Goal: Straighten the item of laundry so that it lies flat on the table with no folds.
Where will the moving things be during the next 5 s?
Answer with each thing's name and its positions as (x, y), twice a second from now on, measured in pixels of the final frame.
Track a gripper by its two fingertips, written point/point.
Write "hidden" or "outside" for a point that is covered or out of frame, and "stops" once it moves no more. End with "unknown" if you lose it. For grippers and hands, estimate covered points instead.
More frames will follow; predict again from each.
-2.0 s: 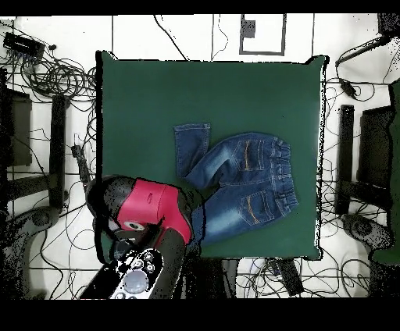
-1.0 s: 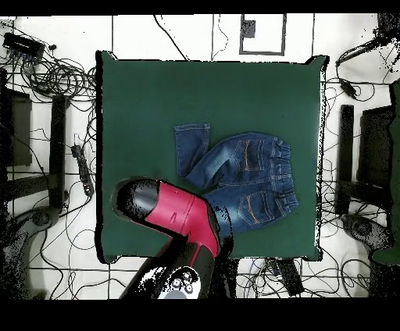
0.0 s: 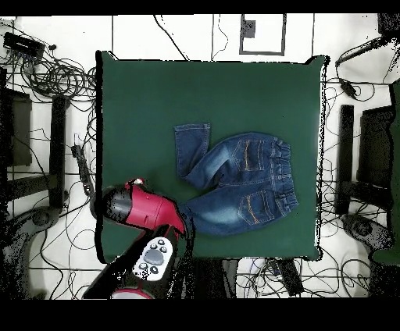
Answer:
blue denim jeans: (225, 184) (224, 185) (222, 186) (222, 187) (220, 188) (213, 192) (207, 196) stops
gripper: (149, 194)/(149, 194) (143, 213)/(143, 213) (138, 230)/(138, 230) (139, 237)/(139, 237) (136, 236)/(136, 236) (128, 248)/(128, 248) (132, 253)/(132, 253) (151, 239)/(151, 239) stops

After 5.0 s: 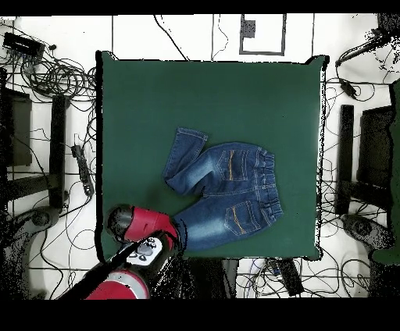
gripper: (151, 238)/(151, 238) (151, 238)/(151, 238) (151, 237)/(151, 237) (151, 237)/(151, 237) (151, 234)/(151, 235) (151, 234)/(151, 235) (151, 205)/(152, 207) (162, 155)/(166, 166) (170, 148)/(174, 161) (179, 157)/(184, 169) (194, 169)/(199, 180)

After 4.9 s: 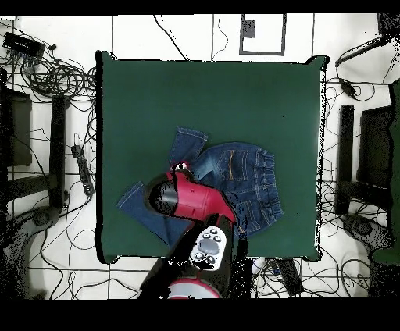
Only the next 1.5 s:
gripper: (194, 169)/(199, 180) (214, 181)/(218, 193) (223, 186)/(228, 197) (224, 187)/(229, 197)

